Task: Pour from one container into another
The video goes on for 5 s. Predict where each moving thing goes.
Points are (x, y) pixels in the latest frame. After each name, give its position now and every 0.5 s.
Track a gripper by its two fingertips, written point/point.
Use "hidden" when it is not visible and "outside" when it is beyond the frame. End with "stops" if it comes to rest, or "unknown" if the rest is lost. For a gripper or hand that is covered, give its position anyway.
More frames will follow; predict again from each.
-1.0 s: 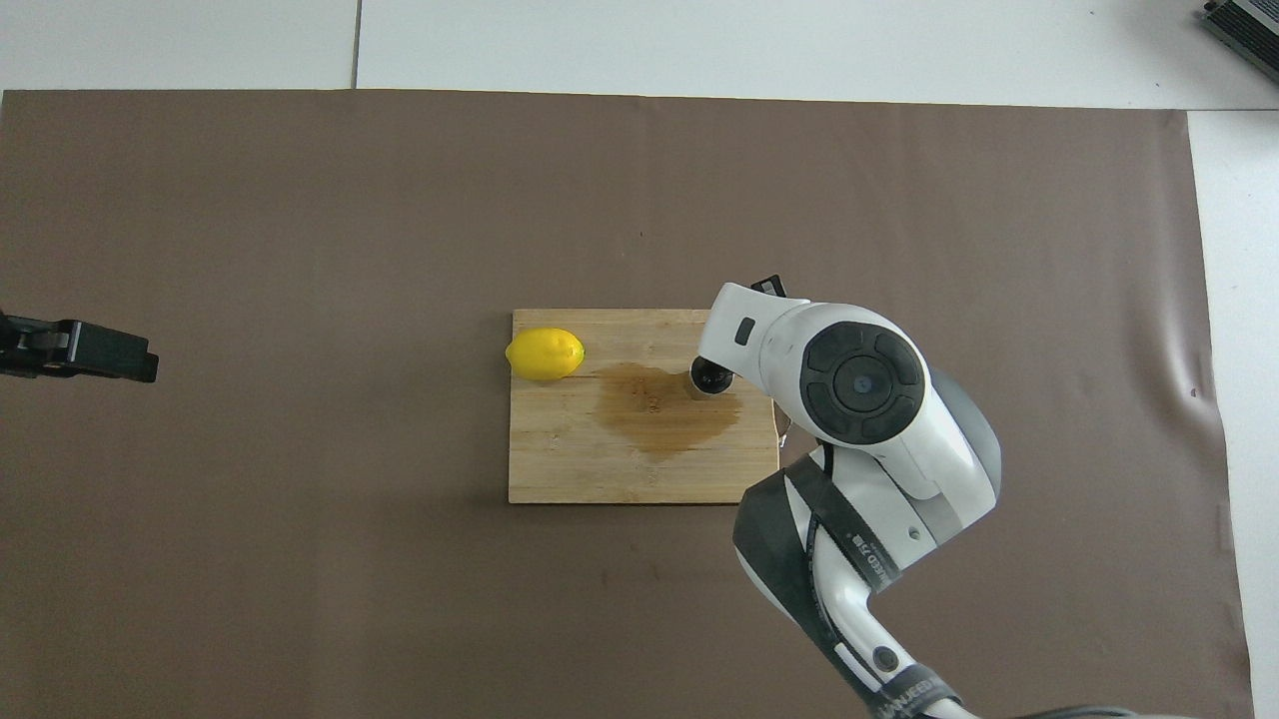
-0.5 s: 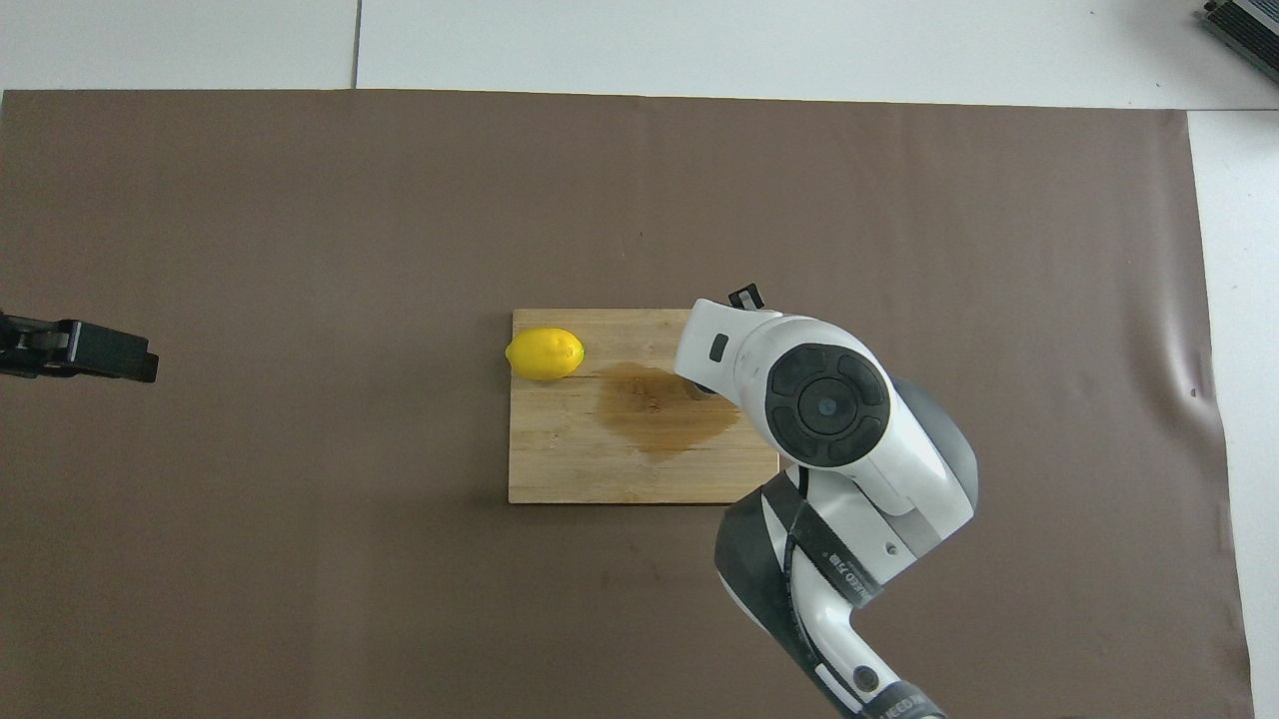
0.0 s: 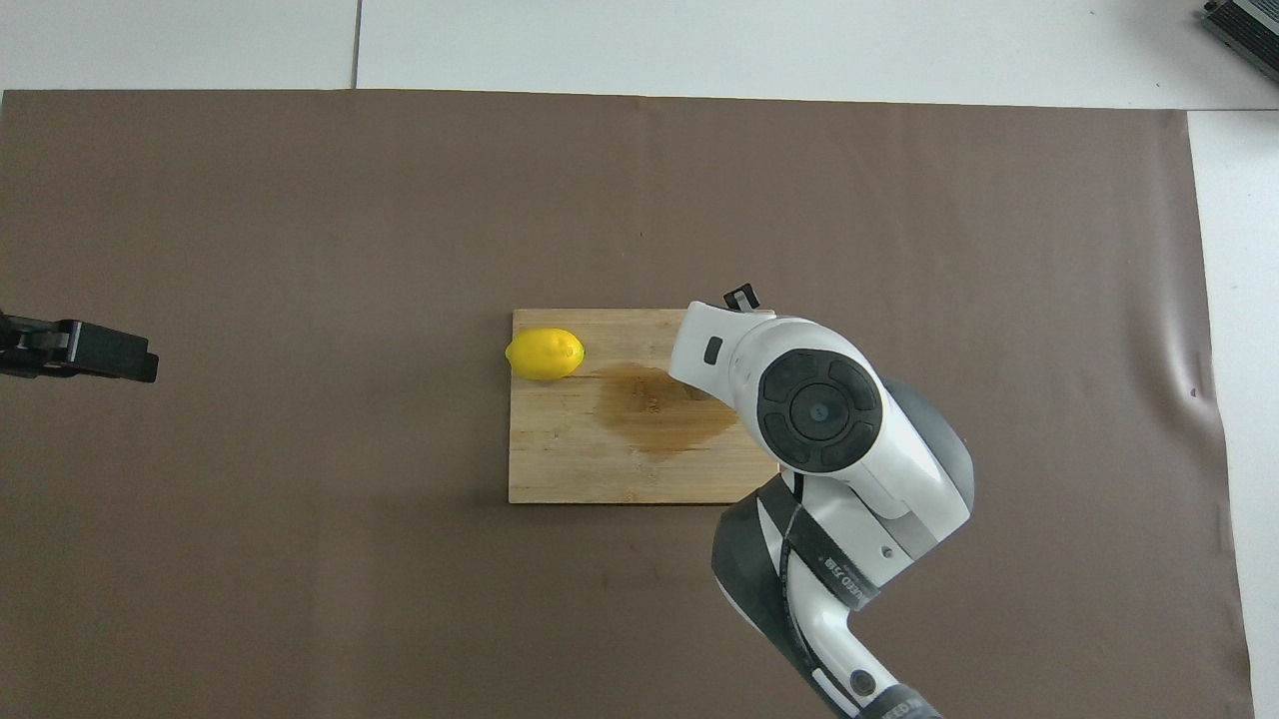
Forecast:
small clear glass cup: hidden hidden hidden hidden (725, 357) (737, 357) (789, 362) (866, 380) (915, 393) (921, 401) (925, 409)
robot's right gripper: (751, 323)/(769, 360) (747, 324)/(767, 360) (751, 317)/(769, 354) (748, 318)/(763, 357) (749, 317)/(762, 357) (759, 320)/(768, 361) (800, 343)/(804, 384) (868, 363)/(872, 401) (913, 379)/(918, 415) (916, 385)/(922, 420) (920, 393)/(925, 428)

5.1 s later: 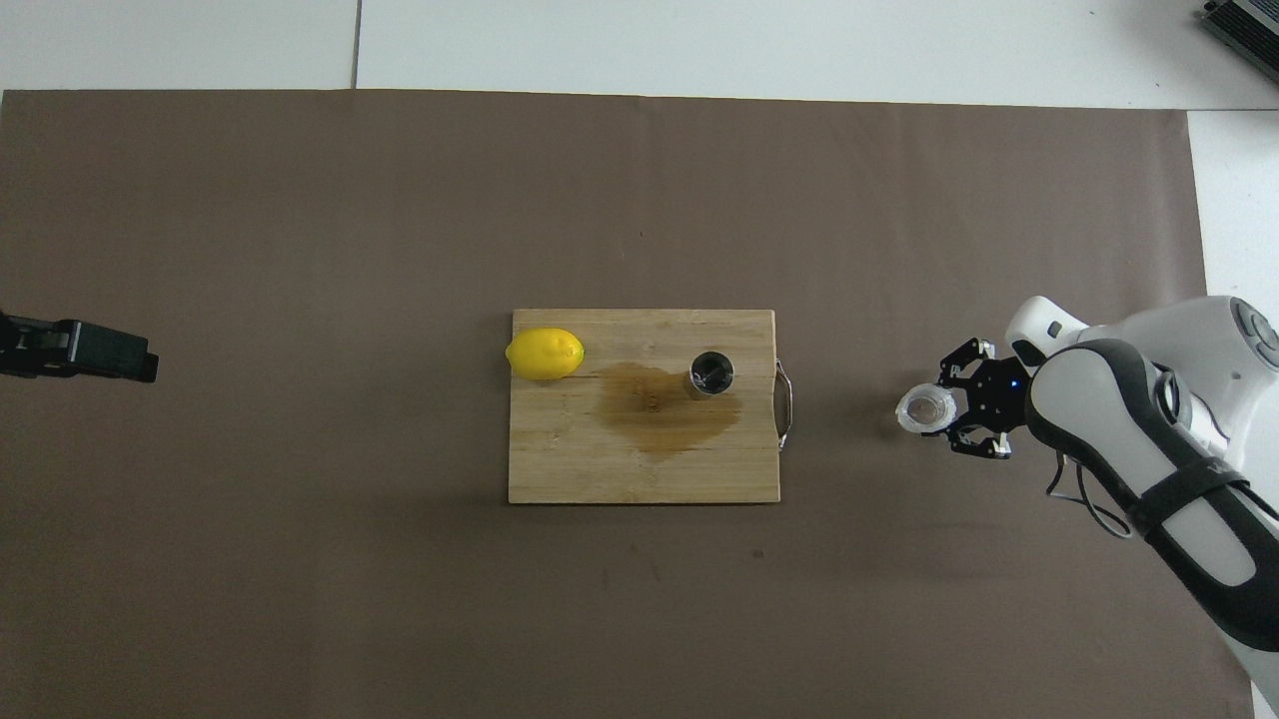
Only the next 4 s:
robot's right gripper: (922, 394)/(926, 429) (938, 373)/(946, 442) (990, 361)/(991, 434) (1065, 327)/(1046, 403) (1088, 273)/(1026, 332) (1097, 265)/(1005, 286) (1148, 290)/(1045, 290) (1181, 316)/(1077, 312) (1208, 344)/(1104, 336)

